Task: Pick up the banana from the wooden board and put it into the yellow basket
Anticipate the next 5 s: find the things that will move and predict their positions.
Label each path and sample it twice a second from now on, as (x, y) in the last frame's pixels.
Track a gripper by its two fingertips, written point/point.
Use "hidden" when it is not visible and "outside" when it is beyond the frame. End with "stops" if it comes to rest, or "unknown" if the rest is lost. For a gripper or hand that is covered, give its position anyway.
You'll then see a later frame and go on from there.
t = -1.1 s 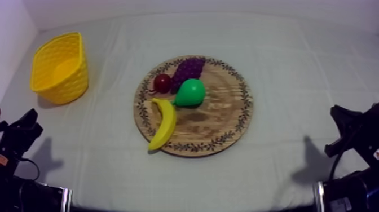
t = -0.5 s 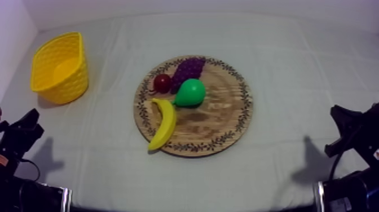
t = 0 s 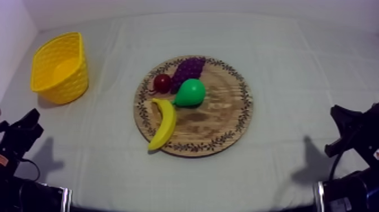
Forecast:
robot's left gripper: (37, 113)/(37, 113) (37, 115)/(37, 115) (13, 77)/(13, 77) outside (125, 8)/(125, 8) (141, 77)/(141, 77) (138, 103)/(140, 103) (121, 103)/(153, 106) (132, 111)/(163, 114) (146, 117)/(174, 122) (154, 127)/(177, 133)

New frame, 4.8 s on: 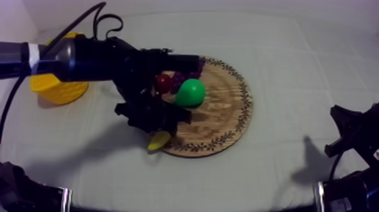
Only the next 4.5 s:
yellow banana: (166, 124) (166, 127) (149, 88) (107, 44) (59, 41) (53, 63) (62, 73) (65, 76) stops
robot's left gripper: (150, 126)/(175, 132) (157, 132)/(174, 135) (157, 115)/(172, 118) (102, 42)/(118, 40) (48, 42)/(61, 37) (51, 65)/(63, 61) (58, 75)/(70, 71) (57, 69)/(71, 65) (71, 41)/(73, 41) (28, 67)/(28, 67)

